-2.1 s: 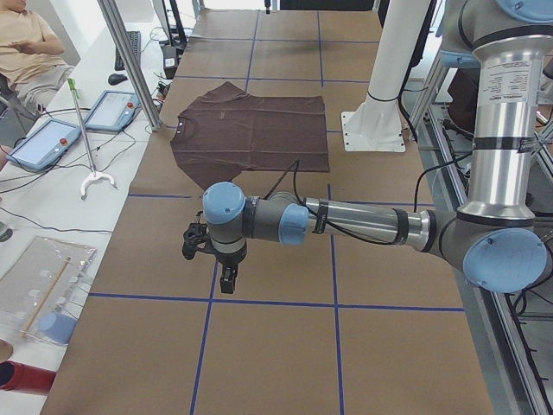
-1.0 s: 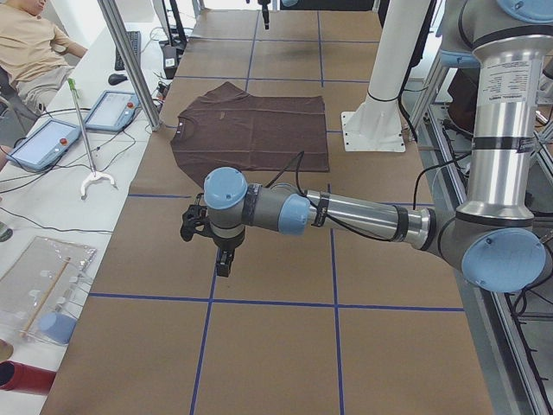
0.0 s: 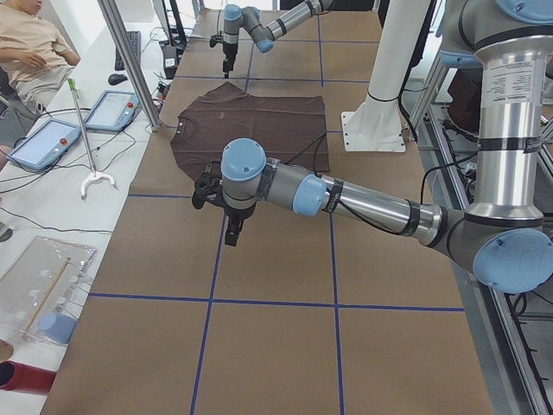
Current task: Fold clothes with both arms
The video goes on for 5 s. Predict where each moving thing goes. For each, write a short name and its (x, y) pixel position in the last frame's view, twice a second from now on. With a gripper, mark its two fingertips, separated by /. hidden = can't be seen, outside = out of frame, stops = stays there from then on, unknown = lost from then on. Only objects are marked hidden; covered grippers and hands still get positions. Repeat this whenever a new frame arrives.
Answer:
robot's left gripper: (233, 240)/(241, 211) (233, 239)/(242, 211) (234, 240)/(242, 212) (235, 242)/(244, 213) (235, 242)/(244, 213) (236, 241)/(244, 213) (236, 236)/(245, 208) (224, 219)/(234, 192) (212, 195)/(222, 171) (216, 177)/(219, 155) (208, 182)/(210, 164)
robot's right gripper: (227, 79)/(231, 72) (226, 84)/(230, 78) (227, 86)/(230, 81) (227, 85)/(227, 85) (223, 86)/(223, 86) (220, 100)/(220, 100) (219, 106)/(219, 106) (216, 105)/(218, 103) (229, 90)/(236, 86) (245, 77)/(252, 75) (249, 74)/(256, 72)

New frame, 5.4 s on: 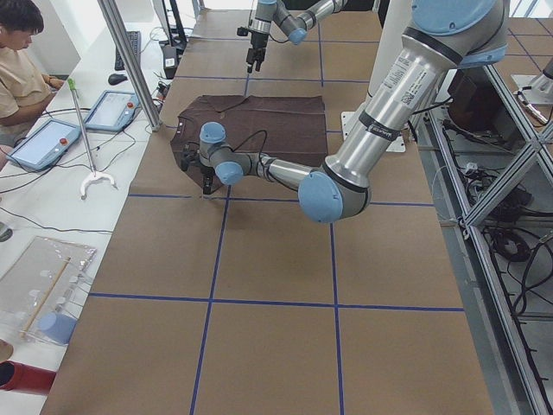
robot's left gripper: (206, 193)/(208, 177) (207, 196)/(209, 183) (208, 193)/(208, 188) (206, 176)/(206, 176) (208, 157)/(208, 156) (213, 153)/(213, 153) (211, 150)/(211, 150) (212, 149)/(211, 148) (226, 143)/(227, 130) (235, 140)/(235, 126) (237, 142)/(238, 128)
robot's right gripper: (249, 74)/(257, 72) (249, 74)/(257, 72) (249, 74)/(256, 72) (249, 74)/(257, 72) (249, 74)/(257, 72) (249, 75)/(257, 73) (250, 76)/(257, 74) (250, 77)/(258, 75) (257, 86)/(266, 84) (287, 97)/(295, 91) (311, 98)/(320, 91)

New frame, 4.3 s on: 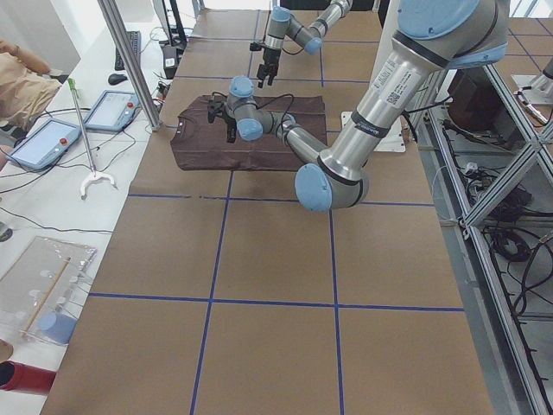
robot's left gripper: (233, 140)/(233, 126) (236, 141)/(237, 127) (238, 142)/(238, 128) (238, 143)/(239, 129) (238, 144)/(239, 130) (238, 146)/(239, 132) (259, 142)/(257, 128) (305, 150)/(300, 136) (323, 168)/(317, 155) (328, 172)/(322, 161) (327, 173)/(322, 163)
robot's right gripper: (271, 94)/(279, 90) (302, 99)/(310, 92) (316, 98)/(325, 91) (319, 100)/(326, 94) (320, 100)/(326, 95) (322, 98)/(322, 98) stops

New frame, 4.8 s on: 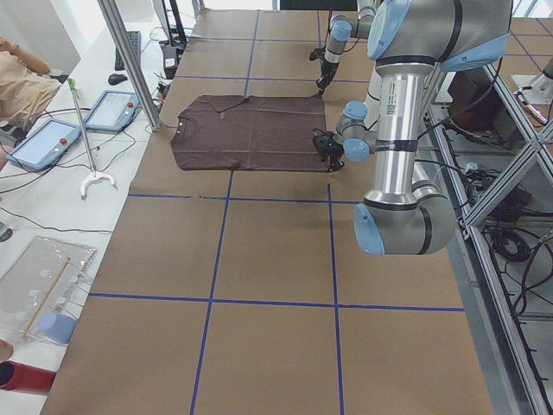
dark brown T-shirt: (251, 134) (251, 134) (251, 134) (255, 133) (261, 131) (254, 133) (245, 134) (236, 134) (234, 135) stops
robot's left gripper: (328, 172)/(322, 162) (327, 173)/(323, 166) (325, 167)/(325, 166) (331, 150)/(331, 149) (338, 140)/(338, 140) (316, 131)/(316, 130) (268, 134)/(268, 134) (228, 144)/(228, 144) (214, 153)/(214, 153) (209, 163)/(209, 163) (208, 166)/(208, 166)
robot's right gripper: (320, 95)/(320, 95) (320, 95)/(320, 95) (320, 95)/(320, 95) (325, 91)/(325, 91) (333, 83)/(333, 83) (312, 80)/(312, 80) (274, 80)/(274, 80) (238, 81)/(238, 81) (218, 85)/(218, 85) (216, 88)/(216, 88) (216, 89)/(216, 89)

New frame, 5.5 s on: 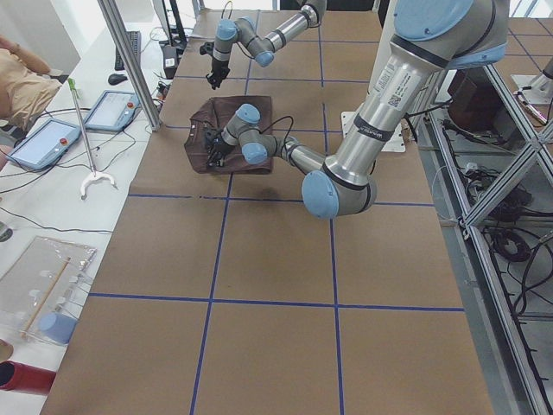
dark brown T-shirt: (231, 136) (231, 136) (231, 136) (231, 136) (231, 136) (231, 136) (232, 135) (255, 128) (278, 120) (290, 116) (290, 116)
robot's left gripper: (208, 166)/(207, 162) (210, 159)/(210, 152) (210, 151)/(210, 145) (209, 150)/(209, 144) (209, 150)/(209, 144) (209, 149)/(209, 143) (208, 149)/(208, 142) (210, 142)/(210, 135) (234, 130)/(234, 123) (255, 130)/(254, 122) (275, 147)/(272, 137)
robot's right gripper: (213, 89)/(219, 86) (227, 85)/(235, 82) (250, 87)/(259, 84) (262, 96)/(270, 92) (264, 99)/(272, 95) (265, 100)/(271, 97) (269, 97)/(269, 97) (291, 86)/(291, 86) (335, 80)/(335, 80) (336, 85)/(342, 80) (297, 67)/(310, 62)

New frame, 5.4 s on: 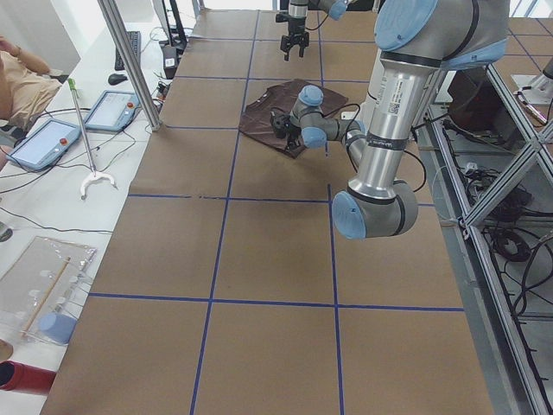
dark brown T-shirt: (290, 116) (290, 116) (290, 116) (290, 116) (290, 116) (289, 117) (280, 121) (270, 126) (259, 133) (254, 137) (251, 140)
robot's left gripper: (287, 150)/(283, 140) (295, 157)/(290, 147) (300, 159)/(295, 150) (299, 160)/(295, 152) (295, 159)/(292, 154) (292, 159)/(290, 156) (282, 157)/(282, 156) (234, 149)/(233, 148) (195, 147)/(195, 147) (199, 140)/(197, 129) (221, 134)/(219, 113)
robot's right gripper: (286, 63)/(299, 59) (283, 65)/(297, 62) (283, 66)/(297, 62) (283, 66)/(296, 62) (283, 66)/(296, 62) (282, 67)/(296, 63) (282, 68)/(296, 63) (282, 67)/(296, 63) (279, 67)/(293, 63) (276, 77)/(289, 74) (286, 101)/(297, 96)

